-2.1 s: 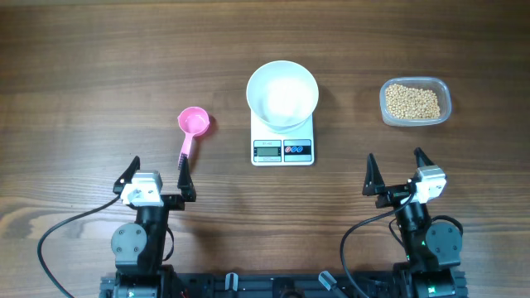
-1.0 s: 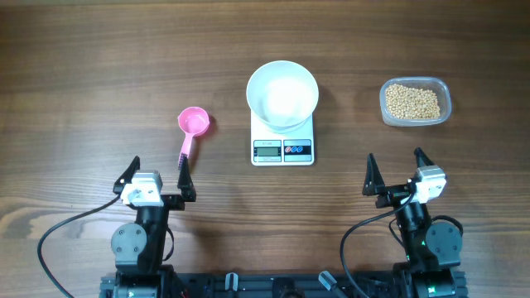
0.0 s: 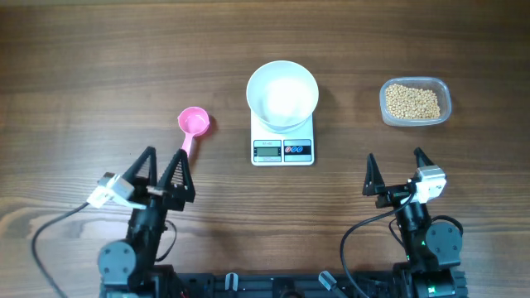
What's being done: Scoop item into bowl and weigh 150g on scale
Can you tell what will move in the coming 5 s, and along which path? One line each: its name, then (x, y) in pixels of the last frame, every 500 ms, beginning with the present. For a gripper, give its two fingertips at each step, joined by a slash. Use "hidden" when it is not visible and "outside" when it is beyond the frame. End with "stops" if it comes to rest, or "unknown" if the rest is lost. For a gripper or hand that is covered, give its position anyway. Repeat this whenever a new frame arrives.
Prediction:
pink measuring scoop: (191, 131) (191, 131) (191, 131) (191, 131) (191, 131) (191, 131) (184, 132) (192, 113) (215, 89) (253, 72) (293, 75)
robot's left gripper: (150, 148)/(181, 150) (145, 149)/(183, 130) (147, 153)/(176, 133) (174, 154)/(196, 142) (184, 147)/(198, 139) (189, 147)/(197, 142) (193, 144)/(194, 144) (203, 118)/(203, 118) (236, 108)/(236, 108) (277, 89)/(277, 89) (318, 82)/(318, 82)
robot's right gripper: (371, 155)/(415, 149) (371, 155)/(415, 149) (371, 155)/(415, 149) (371, 155)/(415, 149) (371, 155)/(415, 149) (371, 155)/(415, 149) (371, 155)/(415, 149) (371, 155)/(415, 149) (367, 157)/(387, 149) (356, 143)/(357, 133) (349, 130)/(336, 131)

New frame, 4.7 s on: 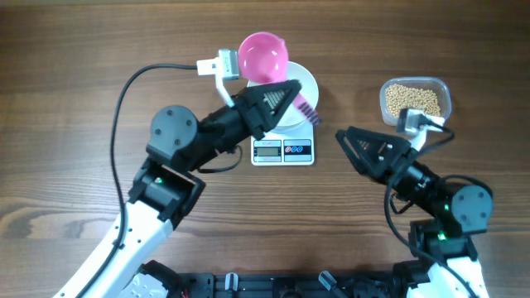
pink measuring scoop: (272, 70) (307, 79) (310, 82) (311, 85) (312, 87) (314, 88) (316, 90) (316, 90) (316, 90) (316, 89) (336, 85)
robot's left gripper: (296, 85)/(296, 85) (332, 91)/(332, 91) (335, 96)/(335, 96) (334, 97)/(334, 97) (334, 97)/(334, 97) (337, 100)/(337, 100) (340, 102)/(340, 102) (338, 101)/(338, 101) (339, 101)/(339, 101) (339, 101)/(340, 100) (329, 110)/(354, 105)
robot's right gripper: (349, 132)/(340, 133) (347, 129)/(336, 131) (341, 127)/(337, 129) (342, 123)/(339, 124) (342, 121)/(340, 123) (343, 120)/(340, 122) (343, 120)/(341, 121) (344, 120)/(342, 121) (343, 119)/(341, 120) (342, 119)/(342, 119) (350, 114)/(350, 114)

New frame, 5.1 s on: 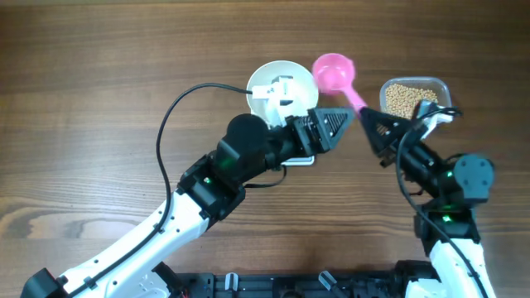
pink measuring scoop: (341, 84) (383, 89) (406, 100) (412, 108) (402, 111) (396, 110) (396, 100) (400, 96) stops
robot's left gripper: (324, 118)/(352, 113) (241, 155)/(280, 154) (247, 157)/(275, 157) (257, 160)/(273, 160) (280, 157)/(280, 157) (285, 132)/(285, 132) (303, 156)/(303, 156) (278, 142)/(278, 142) (281, 155)/(281, 155) (291, 163)/(291, 163) (294, 147)/(294, 147)
robot's right gripper: (362, 111)/(362, 111) (403, 115)/(403, 115) (426, 119)/(426, 119) (431, 119)/(431, 119) (415, 117)/(415, 117) (412, 115)/(412, 115) (413, 108)/(413, 108) (418, 101)/(419, 101) stops

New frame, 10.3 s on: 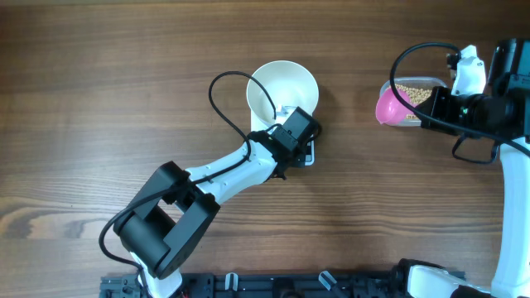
pink measuring scoop: (401, 107) (401, 108) (402, 105) (406, 91) (408, 82) (408, 85) (410, 79) (428, 56) (428, 56) (422, 62) (416, 69)
robot's left gripper: (289, 149)/(289, 149) (278, 155)/(279, 155) (183, 124)/(233, 118) (155, 123)/(204, 111) (156, 123)/(205, 111) (156, 123)/(205, 111) (156, 123)/(205, 111) (156, 123)/(205, 111) (156, 123)/(205, 111) (156, 123)/(205, 111) (210, 112)/(256, 117)
robot's right gripper: (417, 111)/(418, 111) (417, 114)/(417, 114) (418, 107)/(418, 107) (420, 100)/(420, 100) (424, 86)/(424, 86) (423, 92)/(423, 92) (423, 89)/(424, 89) (443, 63)/(443, 63) (452, 52)/(453, 53) (436, 68)/(436, 68) (431, 76)/(431, 76)

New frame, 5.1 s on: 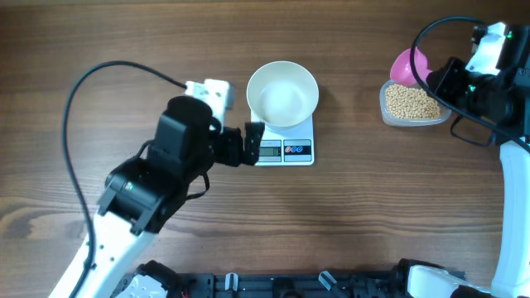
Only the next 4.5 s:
pink measuring scoop: (415, 70) (414, 73) (414, 74) (422, 76) (437, 83) (441, 87) (441, 89) (436, 94) (430, 97) (424, 98)
robot's left gripper: (218, 115)/(262, 125) (240, 134)/(279, 148) (237, 127)/(276, 141) stops
robot's right gripper: (430, 78)/(430, 78) (429, 81)/(429, 82) (429, 83)/(429, 83) (436, 84)/(436, 84) (443, 90)/(444, 90) (450, 81)/(450, 81) (450, 88)/(450, 88) (449, 94)/(450, 94) (437, 97)/(437, 97) (428, 99)/(428, 99)

